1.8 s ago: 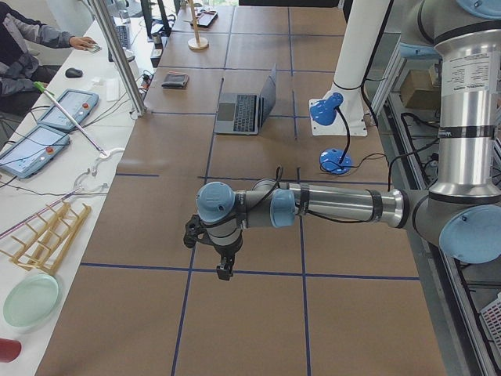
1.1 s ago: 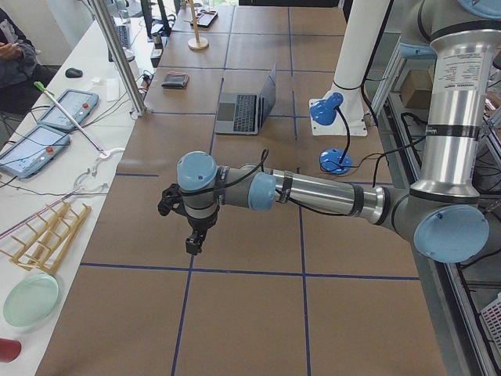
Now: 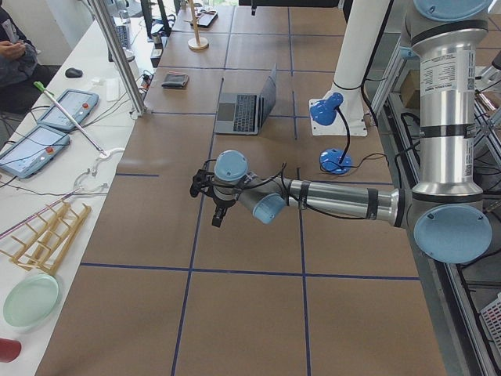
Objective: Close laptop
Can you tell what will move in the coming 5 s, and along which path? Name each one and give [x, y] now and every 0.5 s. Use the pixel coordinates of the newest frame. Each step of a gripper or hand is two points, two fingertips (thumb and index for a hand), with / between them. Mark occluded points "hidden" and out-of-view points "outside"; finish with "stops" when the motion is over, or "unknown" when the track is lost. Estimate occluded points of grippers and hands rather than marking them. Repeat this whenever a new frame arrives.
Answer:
hand on the left: [20, 44]/[25, 49] [20, 42]/[25, 47] [18, 47]/[23, 51] [21, 52]/[25, 56] [28, 58]/[32, 64] [32, 62]/[36, 67] outside outside outside outside outside
hand on the right: [18, 42]/[23, 45] [18, 41]/[23, 44] [16, 45]/[21, 47] [27, 48]/[32, 49] [54, 51]/[60, 48] [53, 43]/[58, 38] [20, 21]/[20, 18] [2, 11]/[0, 7] stops
robot's left gripper: [218, 222]/[227, 200] [233, 201]/[239, 180] [246, 184]/[251, 162] [257, 169]/[261, 148] [262, 161]/[266, 140] [269, 151]/[272, 131] [278, 140]/[281, 123] [282, 123]/[282, 123] [286, 115]/[286, 115] [284, 109]/[284, 109] [283, 107]/[283, 107]
robot's right gripper: [254, 18]/[254, 13] [258, 29]/[258, 26] [267, 37]/[266, 37] [274, 39]/[272, 41] [276, 45]/[274, 48] [285, 56]/[282, 59] [292, 65]/[288, 68] [290, 69]/[289, 71] [288, 74]/[288, 75] stops

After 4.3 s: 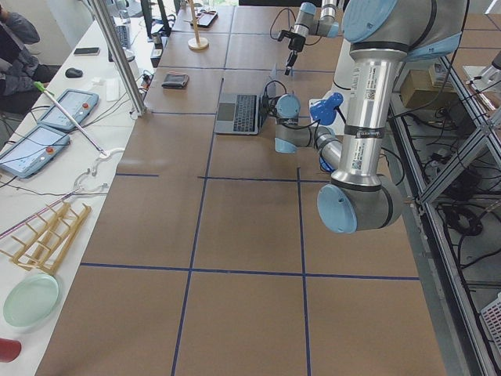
hand on the right: [2, 12]/[0, 8] [2, 11]/[0, 7] [2, 11]/[0, 6] outside outside outside [2, 23]/[0, 20] [3, 23]/[0, 20] [4, 25]/[1, 22] [25, 47]/[25, 47] [45, 70]/[48, 73]
robot's left gripper: [286, 111]/[286, 111] [283, 108]/[283, 108] [282, 107]/[282, 107] [279, 106]/[279, 106] [276, 106]/[276, 106] [275, 104]/[275, 104] [275, 105]/[275, 104] [274, 105]/[274, 105] [272, 107]/[272, 106] [267, 104]/[267, 104] [258, 100]/[258, 100]
robot's right gripper: [287, 75]/[287, 75] [286, 75]/[286, 75] [283, 74]/[283, 74] [278, 72]/[278, 72] [275, 70]/[275, 70] [272, 69]/[272, 69] [268, 68]/[268, 68] [261, 68]/[261, 68] [257, 67]/[257, 67] [252, 68]/[252, 68] [252, 69]/[252, 69]

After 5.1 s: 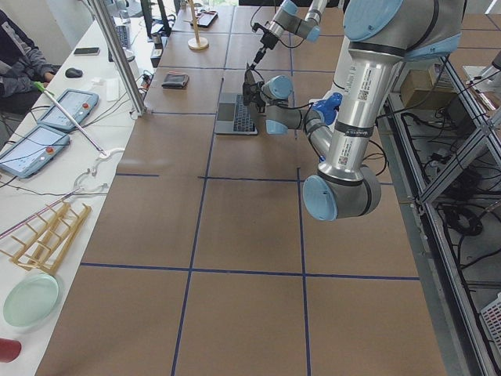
robot's left gripper: [256, 101]/[256, 101] [247, 105]/[247, 105] [244, 106]/[244, 106] [239, 108]/[239, 108] [231, 116]/[231, 116] [224, 127]/[224, 127] [224, 128]/[224, 127] [229, 134]/[227, 124] [238, 138]/[237, 123] [241, 159]/[245, 143] [230, 202]/[239, 183]
robot's right gripper: [252, 70]/[252, 70] [251, 70]/[251, 70] [245, 74]/[245, 74] [237, 77]/[237, 77] [229, 86]/[229, 86] [225, 93]/[225, 93] [226, 94]/[226, 93] [227, 90]/[229, 87] [233, 74]/[235, 68] [239, 51]/[238, 42] [247, 25]/[243, 18]

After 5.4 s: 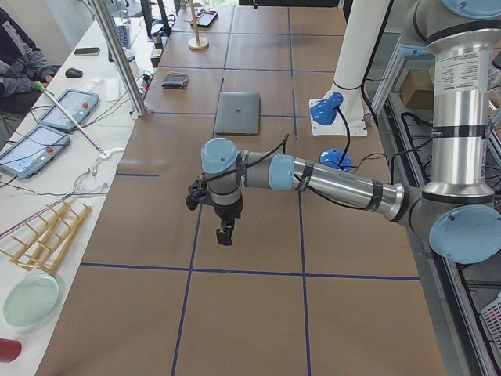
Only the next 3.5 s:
robot's left gripper: [229, 243]/[238, 218] [249, 267]/[254, 239] [256, 275]/[259, 246] stops

